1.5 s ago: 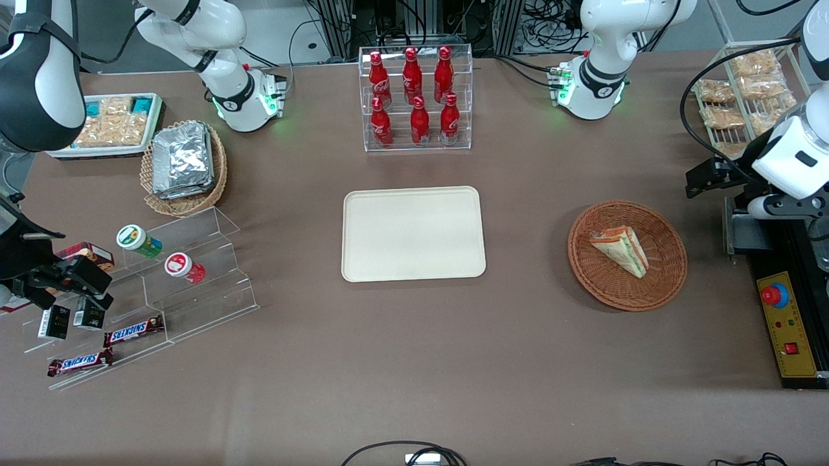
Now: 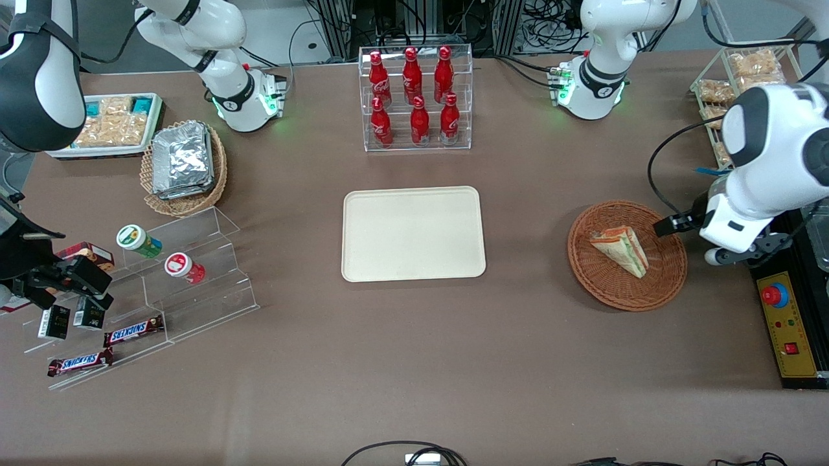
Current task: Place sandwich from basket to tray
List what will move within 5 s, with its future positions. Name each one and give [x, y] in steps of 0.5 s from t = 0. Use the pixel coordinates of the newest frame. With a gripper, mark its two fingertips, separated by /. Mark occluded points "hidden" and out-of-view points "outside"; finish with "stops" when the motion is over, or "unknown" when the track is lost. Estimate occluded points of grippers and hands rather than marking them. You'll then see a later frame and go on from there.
wrapped triangular sandwich: [622, 250] [622, 250] [622, 250] [622, 250] [622, 250] [622, 250] [623, 250] [621, 252] [584, 252] [513, 242] [465, 233]
gripper: [660, 233]/[701, 221] [647, 239]/[681, 221] [641, 245]/[669, 221] [630, 251]/[652, 225] [619, 252]/[640, 227] [616, 254]/[632, 231] [617, 250]/[624, 240] [624, 244]/[629, 239] [574, 243]/[582, 239] [500, 221]/[509, 221] [459, 217]/[466, 217]

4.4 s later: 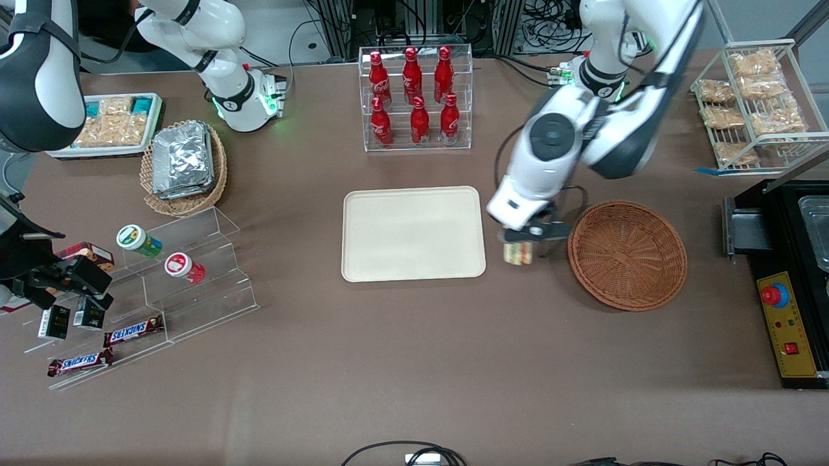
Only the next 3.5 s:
wrapped triangular sandwich: [519, 243] [471, 234] [450, 229] stops
gripper: [511, 224]/[519, 223] [462, 217]/[469, 217] [446, 220]/[453, 220] [443, 219]/[456, 219] [430, 230]/[463, 225] [467, 264]/[503, 249] [536, 275]/[573, 252] [614, 261]/[657, 242]

